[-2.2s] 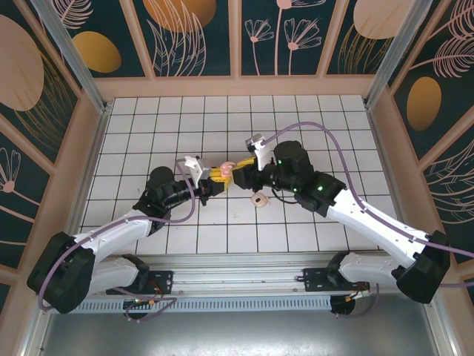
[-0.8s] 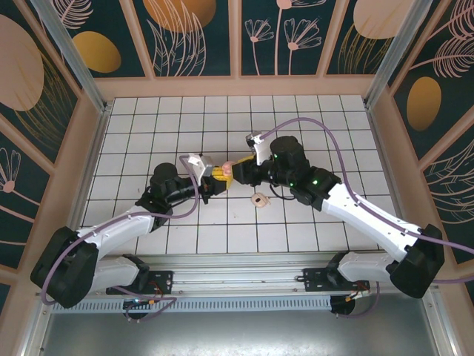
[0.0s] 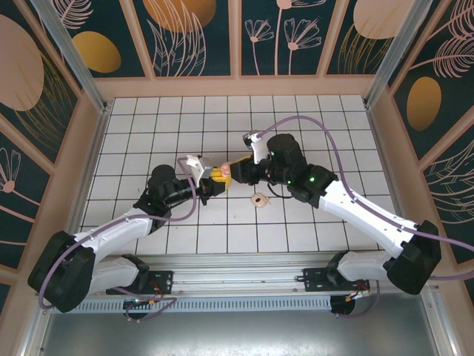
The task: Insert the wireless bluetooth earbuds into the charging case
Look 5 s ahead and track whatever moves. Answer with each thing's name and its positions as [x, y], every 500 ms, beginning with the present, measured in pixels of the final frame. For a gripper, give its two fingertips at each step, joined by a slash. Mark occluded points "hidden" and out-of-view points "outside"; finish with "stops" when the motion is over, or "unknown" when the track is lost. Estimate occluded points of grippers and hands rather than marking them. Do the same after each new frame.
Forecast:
robot's left gripper: [228, 174]/[230, 178] [227, 177]/[229, 181] [227, 178]/[228, 181] [226, 177]/[228, 181] [226, 178]/[228, 181] [225, 178]/[227, 181] [222, 177]/[224, 181] [219, 176]/[221, 180] [216, 173]/[219, 177] [216, 172]/[218, 176] [220, 176]/[222, 180]
robot's right gripper: [229, 167]/[236, 163] [233, 165]/[239, 161] [229, 172]/[235, 168] [228, 171]/[234, 168] [228, 171]/[232, 169] [228, 171]/[230, 170] [226, 171]/[228, 170] [224, 172]/[227, 171] [220, 178]/[222, 178] [221, 180]/[228, 179] [239, 163]/[247, 159]

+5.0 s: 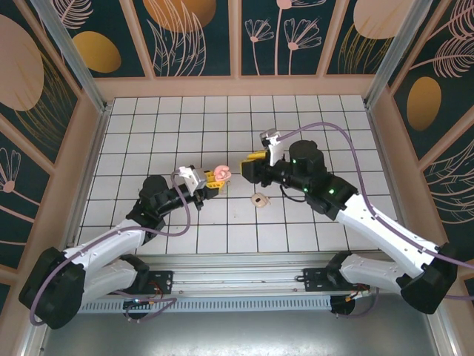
robot's right gripper: [240, 163]/[248, 158] [235, 179]/[239, 167] [230, 182]/[231, 173] [226, 181]/[227, 173] [225, 180]/[226, 174] [222, 180]/[225, 175] [224, 179]/[228, 172] [222, 179]/[226, 172] [221, 178]/[224, 173] [223, 174]/[224, 172] [222, 174]/[224, 173]

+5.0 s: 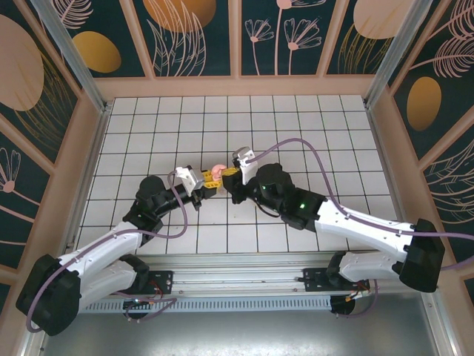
pink round charging case: [218, 172] [219, 172] [219, 172] [219, 172] [219, 172] [219, 172] [219, 173] [219, 175] [217, 172] [204, 167] [180, 167]
robot's left gripper: [219, 176]/[221, 180] [219, 176]/[221, 180] [219, 176]/[221, 180] [219, 176]/[221, 180] [219, 176]/[221, 180] [219, 176]/[221, 180] [219, 177]/[221, 181] [219, 179]/[221, 183] [217, 175]/[219, 179] [203, 168]/[206, 170] [175, 171]/[178, 171]
robot's right gripper: [222, 174]/[224, 173] [225, 168]/[236, 162] [221, 169]/[234, 162] [222, 173]/[235, 166] [222, 172]/[236, 165] [225, 166]/[237, 160] [225, 170]/[236, 165] [224, 178]/[234, 173] [231, 170]/[243, 166] [228, 165]/[239, 163] [223, 176]/[232, 173]

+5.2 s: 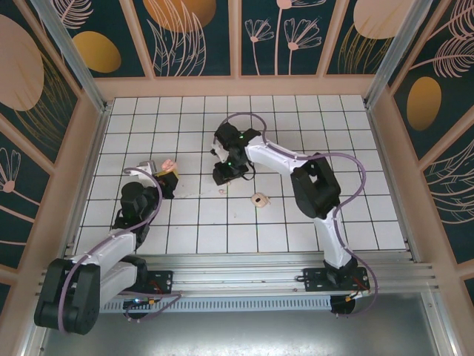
pink round charging case: [169, 166] [169, 167] [169, 165] [169, 164] [172, 162] [189, 162] [213, 164] [223, 164] stops
pink earbud: [221, 191] hidden hidden hidden hidden hidden hidden [225, 162] stops
robot's left gripper: [171, 171]/[174, 171] [172, 172]/[175, 171] [171, 170]/[174, 169] [171, 168]/[173, 168] [174, 168]/[177, 168] [195, 167]/[197, 168] [221, 171]/[223, 174] [224, 169]/[226, 172] stops
robot's right gripper: [220, 182]/[228, 179] [218, 190]/[226, 186] [219, 192]/[226, 188] [221, 191]/[224, 188] [222, 189]/[225, 187] [234, 161]/[237, 160] [232, 152]/[234, 150] [226, 159]/[228, 156] [222, 160]/[224, 157] [223, 162]/[225, 159] [224, 163]/[228, 158]

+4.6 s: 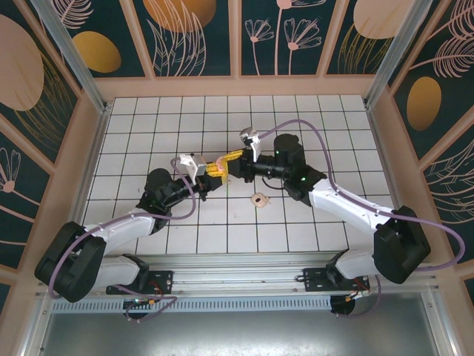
pink round charging case: [222, 163] [223, 163] [225, 162] [227, 163] [230, 166] [232, 165] [241, 149] [264, 148] [264, 153] [264, 157] [263, 161]
robot's left gripper: [224, 168]/[226, 171] [225, 168]/[226, 171] [225, 165]/[227, 168] [229, 169]/[231, 173] [232, 170]/[233, 174] [231, 167]/[233, 171] [238, 153]/[240, 154] [259, 149]/[261, 149] [266, 155]/[268, 154] [264, 162]/[268, 161] [260, 166]/[265, 165]
robot's right gripper: [223, 162]/[225, 159] [224, 163]/[228, 158] [227, 163]/[232, 157] [234, 162]/[240, 155] [228, 165]/[231, 157] [242, 163]/[246, 155] [269, 134]/[280, 135] [290, 135]/[301, 137] [297, 141]/[309, 145] stops

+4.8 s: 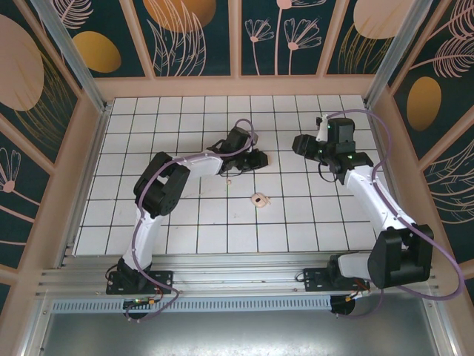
robot's left gripper: [263, 164]/[267, 163] [256, 168]/[264, 166] [251, 166]/[263, 164] [234, 151]/[247, 150] [207, 158]/[220, 154] [191, 166]/[204, 161] [188, 177]/[201, 171] [188, 179]/[201, 173] [187, 183]/[199, 176] stops
robot's right gripper: [296, 143]/[306, 146] [295, 142]/[306, 145] [295, 142]/[306, 145] [288, 147]/[299, 150] [271, 174]/[282, 177] [259, 181]/[271, 182] [256, 187]/[268, 188] [254, 189]/[266, 190] [250, 194]/[263, 194] [248, 201]/[261, 200] [248, 205]/[262, 203]

